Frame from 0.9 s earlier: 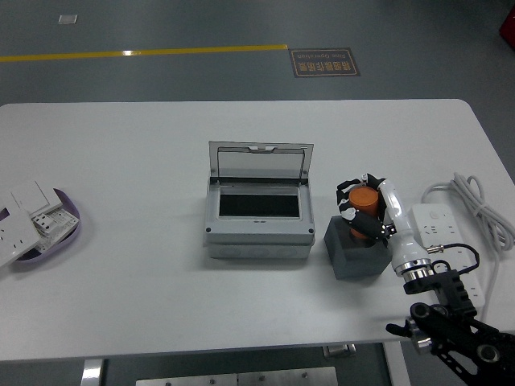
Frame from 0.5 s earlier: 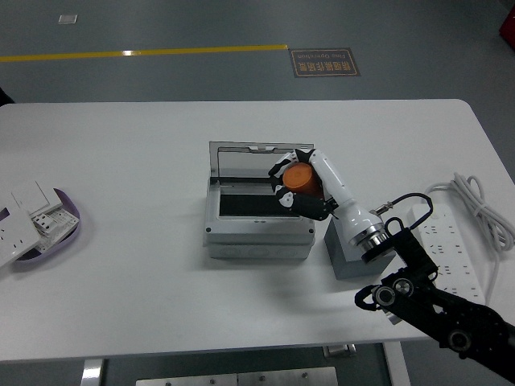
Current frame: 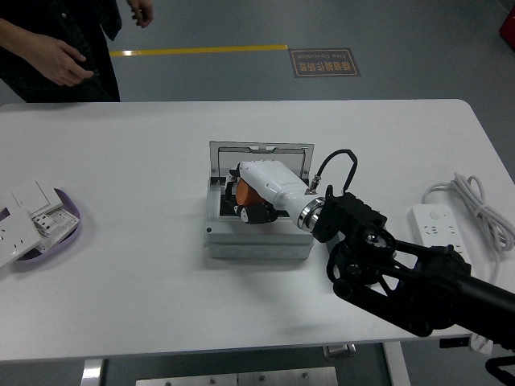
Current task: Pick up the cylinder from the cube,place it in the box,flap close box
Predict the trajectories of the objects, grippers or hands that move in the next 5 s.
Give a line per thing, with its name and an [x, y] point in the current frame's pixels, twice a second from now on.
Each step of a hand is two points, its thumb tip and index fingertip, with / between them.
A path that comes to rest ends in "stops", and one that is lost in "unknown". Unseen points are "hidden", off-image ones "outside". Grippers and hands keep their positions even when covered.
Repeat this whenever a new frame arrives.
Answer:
orange cylinder: [254, 194] [258, 197] [264, 203] [258, 204] [253, 203] [259, 204] hidden [247, 207] stops
gray box with transparent flap: [260, 204] [260, 204] [260, 204] [260, 204] [260, 204] [260, 204] [257, 219] [253, 219] stops
black and white robot hand: [237, 209]/[228, 194] [240, 212]/[235, 187] [226, 205]/[231, 177] [217, 171]/[227, 141] [227, 145]/[239, 118] [239, 163]/[251, 138] [240, 210]/[249, 185] [262, 213]/[267, 190] [328, 185]/[316, 171] [423, 117]/[407, 99] [463, 104]/[448, 80]
human hand on the left: [85, 59]/[93, 75] [183, 104]/[185, 118] [219, 119]/[214, 137] [213, 111]/[205, 129] [211, 133]/[199, 154] [228, 144]/[207, 175] [234, 157]/[206, 190] [224, 137]/[198, 168] [76, 64]/[58, 88] outside outside
human hand on the right: [138, 23]/[144, 27] [262, 73]/[267, 79] [306, 124]/[319, 145] [279, 187]/[289, 206] [313, 174]/[318, 196] [296, 150]/[313, 187] [288, 162]/[315, 184] [286, 160]/[314, 176] [195, 108]/[207, 120] outside outside

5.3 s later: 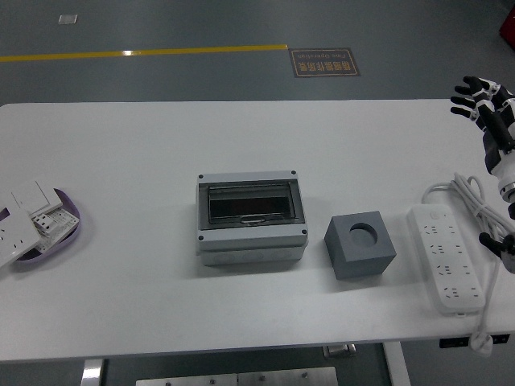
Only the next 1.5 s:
black and white robot hand: [479, 106]/[463, 79] [485, 103]/[470, 76] [488, 100]/[472, 73] [488, 96]/[472, 69]

